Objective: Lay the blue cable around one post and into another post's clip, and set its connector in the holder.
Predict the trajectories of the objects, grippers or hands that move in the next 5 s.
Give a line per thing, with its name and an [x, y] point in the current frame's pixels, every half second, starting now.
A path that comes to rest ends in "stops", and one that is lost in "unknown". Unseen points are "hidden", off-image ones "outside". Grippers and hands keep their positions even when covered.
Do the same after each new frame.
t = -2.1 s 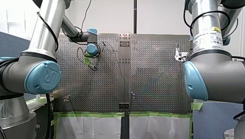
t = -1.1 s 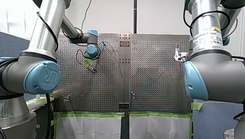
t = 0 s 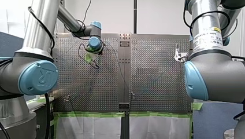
robot's left gripper: [99, 52] [102, 49] [98, 44] [93, 44] [90, 42] [96, 39] [99, 38] [103, 40] [106, 40] stops

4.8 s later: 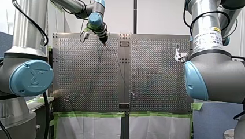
robot's left gripper: [106, 40] [103, 40] [103, 40] [102, 40] [101, 40] [101, 40] [101, 40] [101, 42] [105, 42] [106, 45] [106, 56]

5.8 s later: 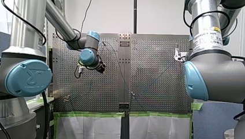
robot's left gripper: [104, 69] [101, 76] [98, 81] [98, 80] [100, 75] [101, 71] stops

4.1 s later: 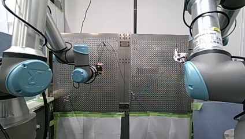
robot's right gripper: [182, 59] [182, 59] [180, 59] [179, 59] [177, 59] [178, 61] [177, 60] [176, 61] [176, 58] [172, 61] [163, 62]

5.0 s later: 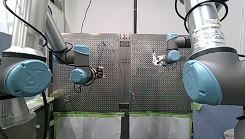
robot's left gripper: [102, 73] [102, 79] [100, 81] [99, 81] [95, 83] [93, 83] stops
robot's right gripper: [163, 62] [156, 69] [148, 72] [141, 78] [134, 82] [124, 83] [132, 84] [128, 83] stops

